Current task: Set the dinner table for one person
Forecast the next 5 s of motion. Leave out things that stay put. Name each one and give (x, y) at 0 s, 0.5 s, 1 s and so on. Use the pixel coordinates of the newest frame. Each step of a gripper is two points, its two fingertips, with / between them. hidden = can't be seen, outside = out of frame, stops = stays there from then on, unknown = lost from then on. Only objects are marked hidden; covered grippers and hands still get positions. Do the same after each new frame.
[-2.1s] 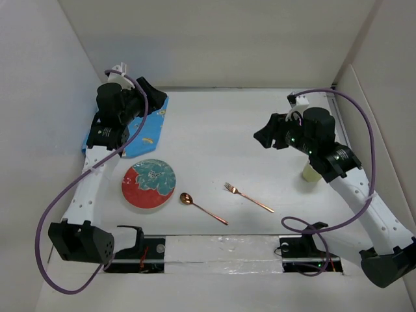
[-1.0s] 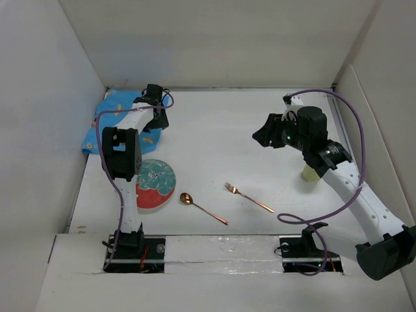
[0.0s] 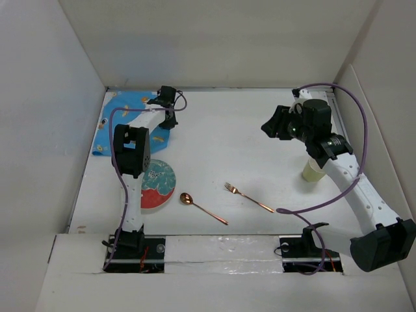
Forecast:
blue patterned placemat: (133, 123) (200, 123) (220, 125) (224, 125) (224, 125) (213, 108) (197, 81) (223, 127) (228, 127) (222, 121) (208, 110)
robot's left gripper: (168, 128)/(170, 128) (227, 98)/(231, 98) (200, 127)/(209, 125) (181, 143)/(195, 138) (188, 132)/(200, 127) (191, 130)/(193, 129) (160, 48)/(170, 44) (171, 120)/(175, 120) (178, 134)/(195, 130) (201, 121)/(203, 120) (164, 66)/(168, 65)
robot's right gripper: (261, 126)/(270, 126) (260, 129)/(263, 130) (253, 138)/(263, 142) (260, 137)/(267, 141) (259, 131)/(266, 135) (261, 133)/(261, 133) (249, 77)/(249, 77) (261, 133)/(261, 133) (264, 109)/(264, 109) (250, 104)/(250, 104) (242, 79)/(242, 79)

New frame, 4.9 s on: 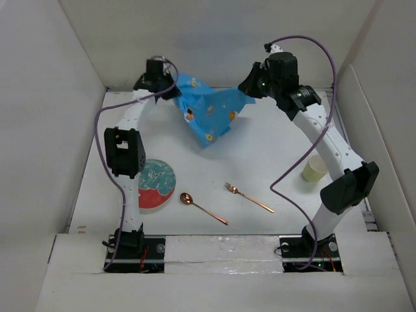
blue patterned placemat: (211, 109) (200, 114) (211, 123) (210, 123) (199, 119) (195, 103) (196, 111) (212, 130) (216, 130) (220, 132) (223, 134)
robot's left gripper: (180, 93)/(181, 92) (154, 45)/(176, 39) (153, 139)/(170, 135) (147, 140)/(162, 133) (155, 122)/(156, 121) (127, 54)/(129, 54) (144, 69)/(146, 69) (146, 106)/(156, 103) (154, 128)/(168, 124) (163, 116)/(165, 116) (156, 116)/(160, 114)
robot's right gripper: (240, 85)/(240, 85) (261, 107)/(261, 107) (257, 113)/(257, 113) (253, 118)/(253, 118) (254, 118)/(254, 118) (279, 88)/(279, 88) (267, 104)/(267, 104) (266, 117)/(266, 117) (274, 130)/(274, 130) (280, 132)/(280, 132) (281, 150)/(281, 150)

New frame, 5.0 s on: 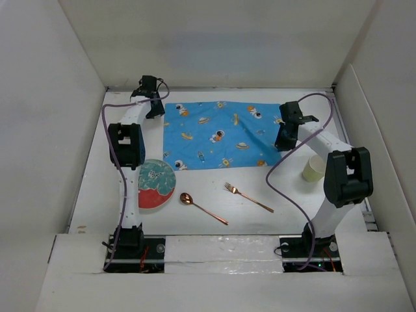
red and teal plate: (149, 184) (149, 184) (149, 184) (149, 184) (149, 184) (149, 184) (149, 184) (154, 172) (163, 152) (212, 124) (219, 128)
robot's left gripper: (154, 117)/(161, 115) (153, 139)/(164, 137) (156, 153)/(168, 152) (159, 158)/(160, 158) (149, 155)/(158, 154) (161, 118)/(163, 117) (163, 130)/(167, 129) (159, 131)/(166, 129) (146, 102)/(162, 99) (156, 151)/(170, 148) (157, 152)/(170, 148)
robot's right gripper: (281, 150)/(281, 150) (283, 136)/(283, 136) (257, 150)/(262, 151) (248, 150)/(253, 150) (241, 152)/(241, 152) (194, 170)/(202, 169) (173, 180)/(179, 181) (165, 186)/(165, 186) (182, 155)/(182, 155) (235, 123)/(235, 123) (235, 131)/(236, 132)

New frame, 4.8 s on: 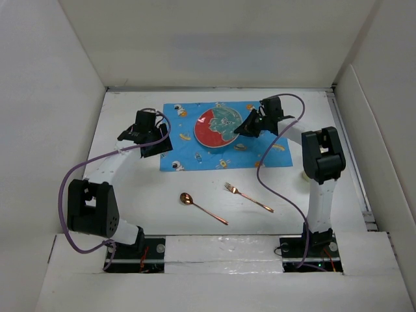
pale green mug: (316, 168) (316, 168) (316, 168) (316, 168) (314, 161) (293, 110) (277, 103) (271, 105) stops
robot's left gripper: (157, 152)/(170, 148) (157, 147)/(169, 144) (165, 123)/(167, 122) (173, 137)/(179, 136) (174, 139)/(180, 137) (177, 141)/(184, 139) (188, 137)/(196, 136) (187, 134)/(195, 134) (189, 123)/(190, 123) (186, 121)/(192, 121) (183, 109)/(189, 108)
robot's right gripper: (235, 131)/(235, 132) (235, 132)/(242, 138) (274, 112)/(274, 112) (305, 145)/(317, 153) (310, 154)/(310, 154) (289, 95)/(289, 95) (270, 101)/(271, 101) (262, 98)/(271, 100) (273, 92)/(273, 92) (252, 187)/(265, 188) (241, 199)/(252, 197)

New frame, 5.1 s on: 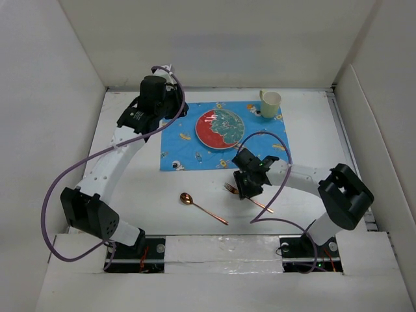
copper fork: (248, 198) (235, 197) (194, 143) (186, 135) (186, 137) stops
copper spoon: (202, 208) (202, 208) (202, 208) (202, 208) (202, 208) (202, 208) (202, 208) (195, 210) (230, 141) (252, 127) (256, 130)
robot's left gripper: (181, 107)/(188, 107) (176, 102)/(183, 101) (163, 107)/(169, 105) (170, 125)/(175, 124) (169, 126)/(174, 124) (167, 116)/(169, 115) (165, 109)/(170, 107) (162, 108)/(168, 106) (168, 108)/(176, 106) (175, 121)/(184, 118) (177, 121)/(187, 119)
robot's right gripper: (241, 198)/(247, 196) (234, 194)/(234, 194) (192, 137)/(192, 137) (187, 132)/(187, 132) (184, 134)/(188, 134) (199, 154)/(200, 153) (201, 209)/(210, 201) (190, 207)/(190, 207) (227, 135)/(227, 135) (253, 124)/(253, 124) (258, 130)/(258, 130)

